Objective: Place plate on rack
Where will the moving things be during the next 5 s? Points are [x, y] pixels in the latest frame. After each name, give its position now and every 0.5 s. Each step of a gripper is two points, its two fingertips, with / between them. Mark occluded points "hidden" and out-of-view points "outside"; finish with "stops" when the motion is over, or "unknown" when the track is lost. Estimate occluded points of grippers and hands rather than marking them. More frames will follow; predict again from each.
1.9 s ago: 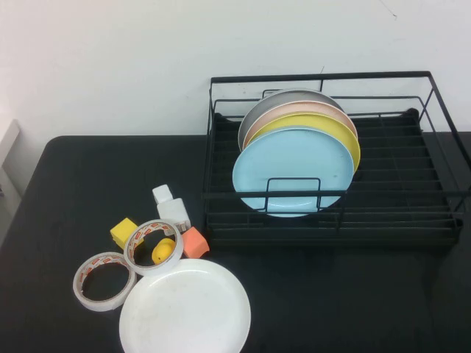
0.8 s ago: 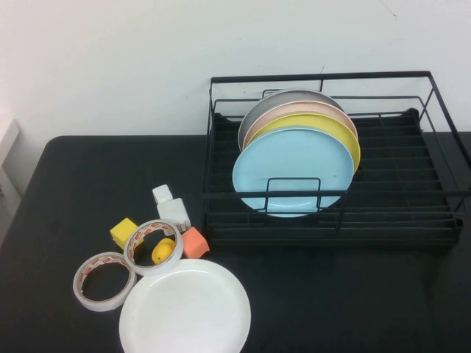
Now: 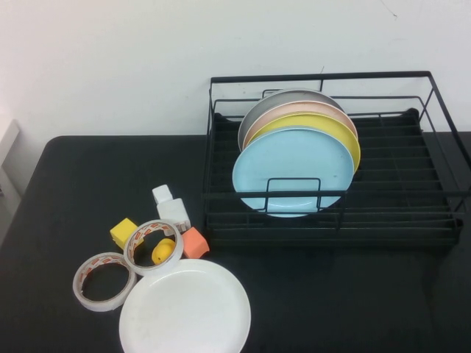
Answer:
white plate: [185, 313] [185, 313] [185, 313] [185, 313] [187, 315] [196, 329] [212, 328] [230, 302] [248, 276] [291, 277] [340, 285]
white tape roll: [153, 248] [153, 248] [153, 248] [153, 248] [151, 250] [153, 258] [154, 258] [154, 258] [154, 258] hidden hidden
robot's left gripper: outside [61, 232]/[61, 232] [83, 302]/[125, 305] [110, 326]/[137, 322] [121, 340]/[139, 337] [132, 340]/[150, 336] [160, 333]/[164, 332] [198, 331]/[199, 331] [200, 285]/[200, 285] [230, 226]/[230, 227] [284, 265]/[284, 265]
robot's right gripper: outside outside outside outside outside outside outside outside outside outside [413, 250]/[423, 229]

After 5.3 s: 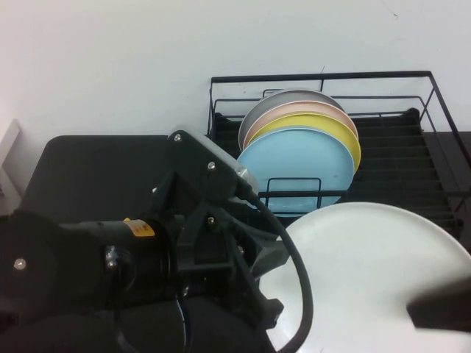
white plate: [369, 290] [374, 284] [360, 186] [340, 97] [312, 112] [295, 135] [296, 148] [298, 158] [296, 170] [297, 182] [297, 186]
robot's left gripper: [286, 252]/[286, 253] [281, 260]/[289, 268] [194, 252]/[218, 275] [68, 269]/[69, 269] [85, 314]/[85, 314] [84, 314]/[85, 314] [78, 313]/[78, 313] [80, 318]/[80, 318] [81, 342]/[81, 342] outside outside
robot's right gripper: [409, 312]/[413, 286] [411, 294]/[414, 284] [405, 202]/[407, 191] [363, 84]/[364, 73] [332, 103]/[332, 93] [310, 128]/[310, 119] [322, 143]/[322, 134] [315, 136]/[319, 115] [336, 91]/[346, 68] [349, 86]/[357, 71] [381, 36]/[381, 36]

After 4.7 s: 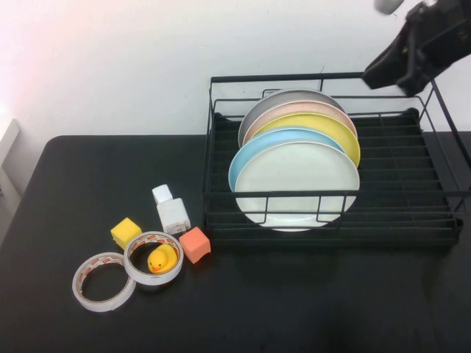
robot's right gripper: [365, 80]/[367, 77] outside outside outside outside outside outside outside outside stops

